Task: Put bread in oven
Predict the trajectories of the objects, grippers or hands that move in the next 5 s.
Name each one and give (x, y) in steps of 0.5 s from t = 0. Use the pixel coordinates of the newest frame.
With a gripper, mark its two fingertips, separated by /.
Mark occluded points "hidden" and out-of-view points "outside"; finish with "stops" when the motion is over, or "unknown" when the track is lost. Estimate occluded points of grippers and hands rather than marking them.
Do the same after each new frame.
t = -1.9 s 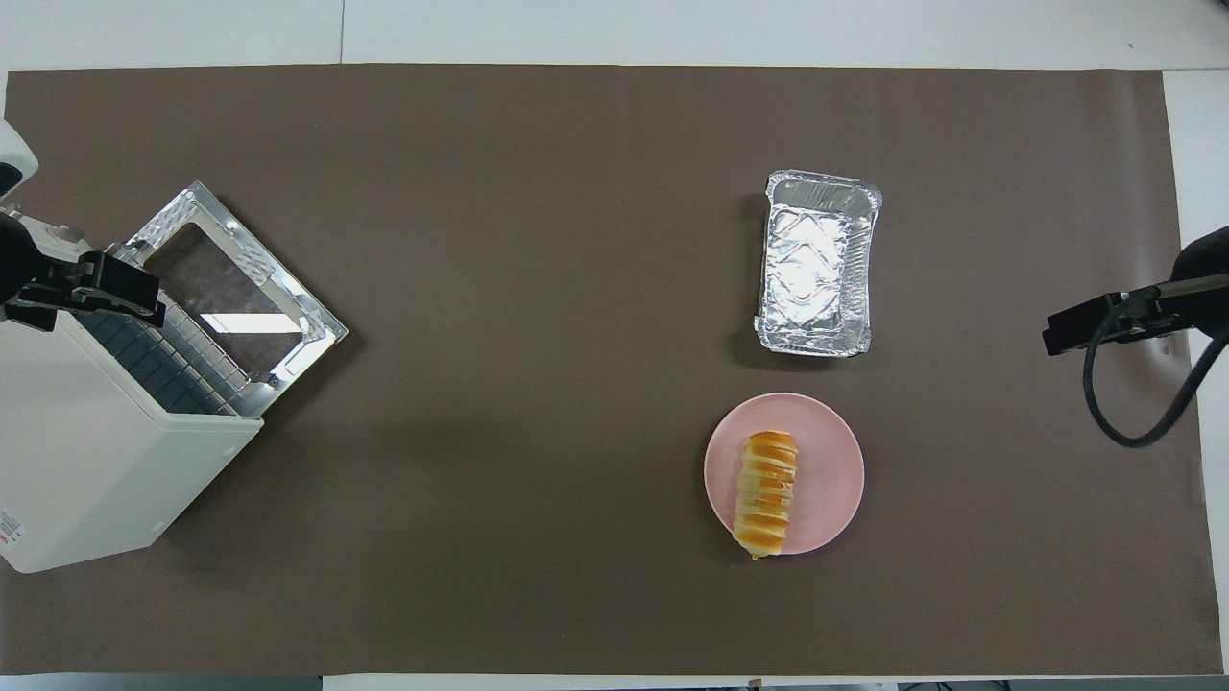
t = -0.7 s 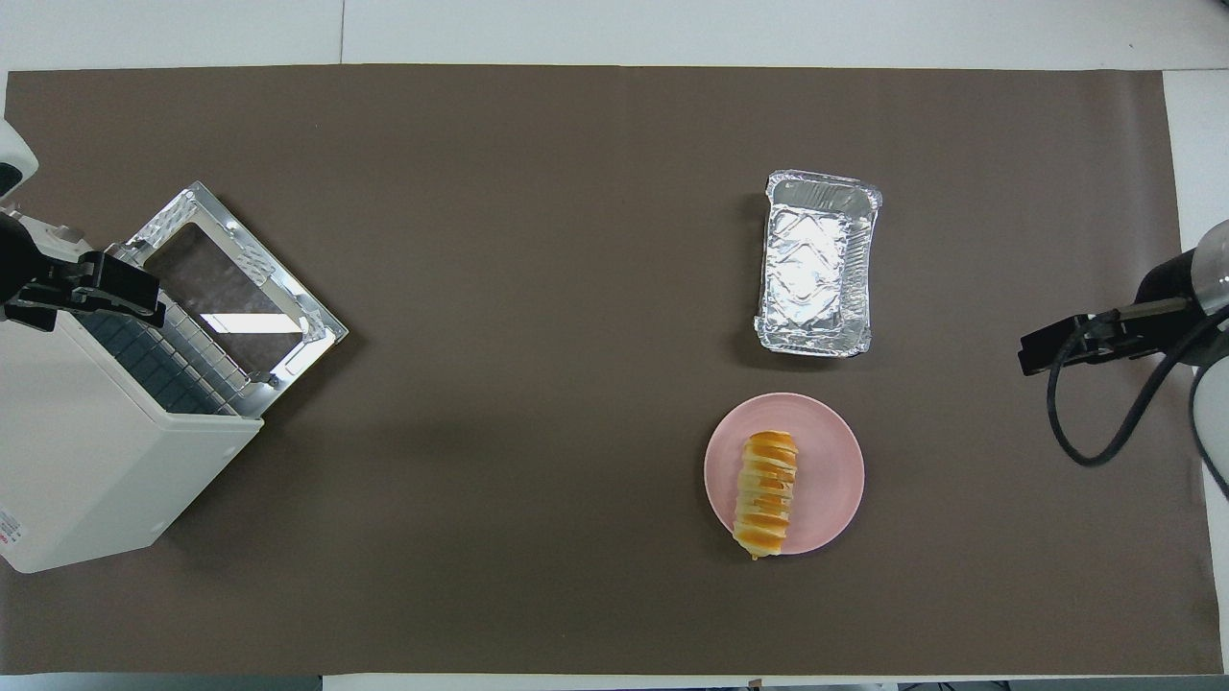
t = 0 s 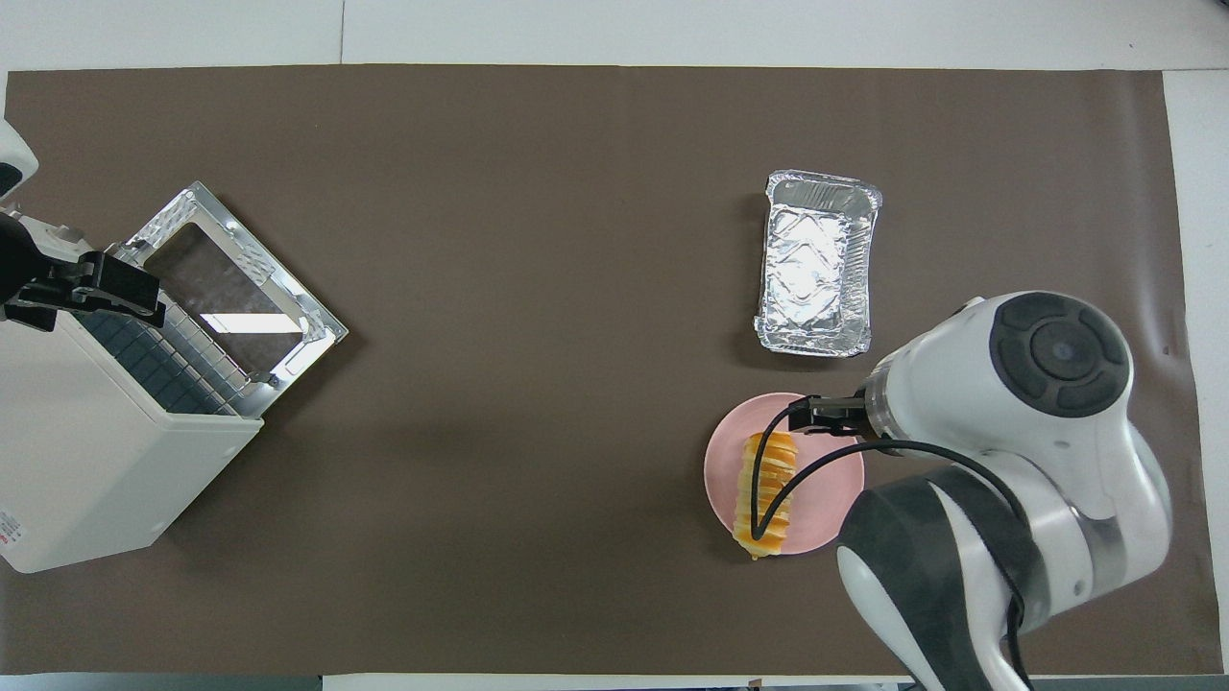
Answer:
ridged golden bread roll: (766, 493) (766, 493) (766, 493) (763, 491) (761, 489) (789, 438) (826, 373) (838, 290) (832, 263) (824, 243) (812, 242)
robot's right gripper: (849, 443)/(770, 437) (820, 457)/(748, 453) (816, 460)/(747, 456) (787, 457)/(744, 455) (769, 453)/(759, 453) (802, 403)/(794, 404) (839, 307)/(831, 308) (835, 256)/(827, 257) (843, 223)/(836, 223) (831, 204)/(824, 205) (827, 214)/(801, 215)

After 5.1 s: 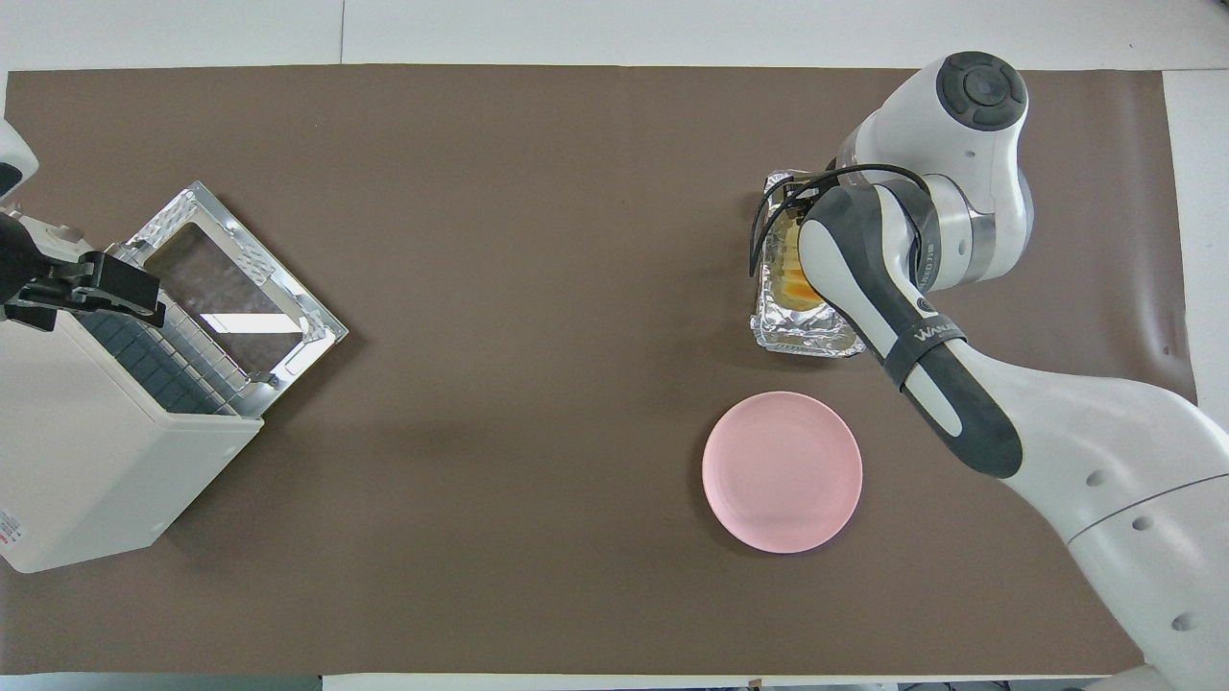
ridged golden bread roll: (808, 244) (808, 246) (808, 246) (809, 246) (809, 247) (770, 239) (650, 235) (522, 278) (504, 308) stops
aluminium foil tray: (814, 263) (814, 263) (814, 263) (814, 263) (817, 265) (775, 260) (647, 255) (511, 299) (498, 329) stops
robot's right gripper: (833, 217)/(791, 218) (871, 234)/(801, 236) (905, 255)/(838, 263) (886, 281)/(840, 287) (864, 278)/(863, 278) (849, 264)/(848, 264) (702, 276)/(701, 276) (557, 326)/(556, 326) (554, 351)/(553, 351) (554, 354)/(547, 354) (624, 323)/(562, 316)

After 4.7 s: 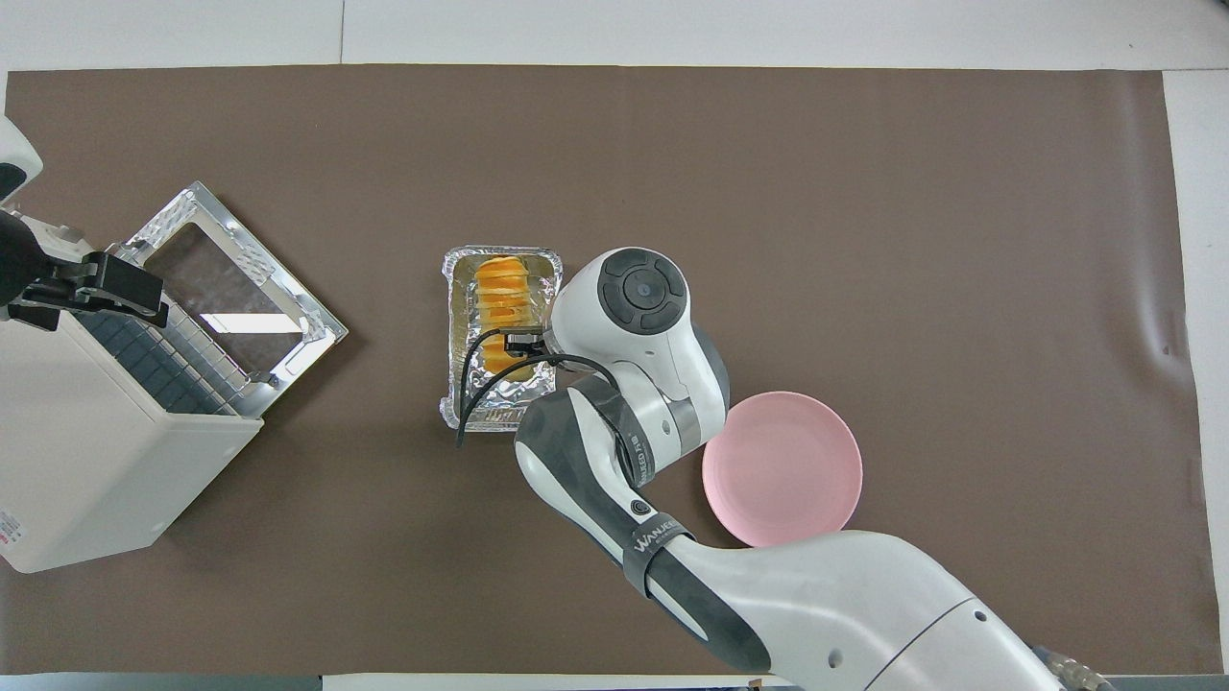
ridged golden bread roll: (505, 317) (505, 317) (505, 317) (505, 317) (505, 317) (505, 317) (496, 313) (427, 276) (257, 247) (174, 260) (142, 296)
aluminium foil tray: (501, 338) (501, 338) (501, 338) (501, 338) (501, 338) (502, 338) (494, 332) (422, 299) (253, 272) (169, 281) (138, 309)
robot's left gripper: (154, 315)/(50, 319) (173, 317)/(70, 318) (296, 287)/(201, 288) (527, 274)/(445, 279) (601, 342)/(532, 343) (587, 342)/(543, 344) (553, 329)/(552, 329) (476, 264)/(476, 264) (303, 229)/(302, 230) (204, 231)/(203, 232) (167, 265)/(166, 265)
robot's right gripper: (570, 352)/(534, 350) (748, 294)/(671, 281) (995, 306)/(904, 308) (1138, 307)/(1044, 333) (1159, 309)/(1063, 333) (1179, 322)/(1077, 345) stops

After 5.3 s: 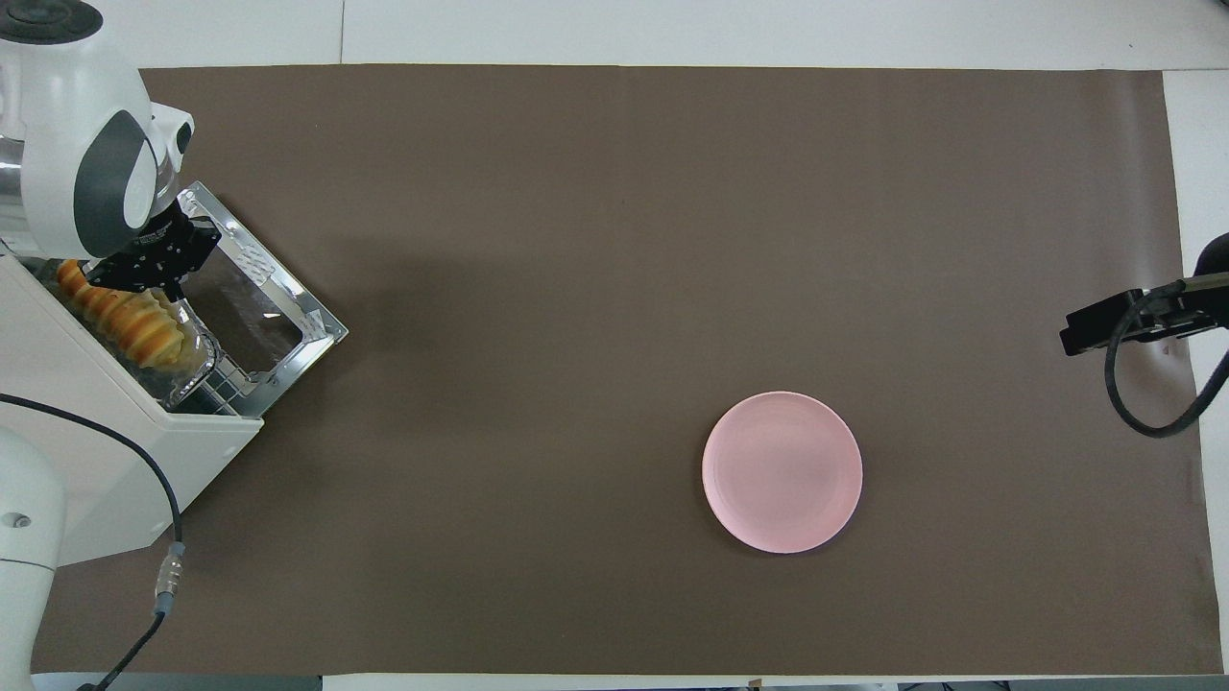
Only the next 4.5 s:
robot's left gripper: (171, 293)/(169, 293) (167, 315)/(166, 315) (168, 318)/(165, 319) (193, 279)/(140, 300) (158, 244)/(59, 262) (96, 323)/outside (108, 371)/outside (121, 342)/(11, 342) (138, 339)/(31, 338) (150, 343)/(44, 341)

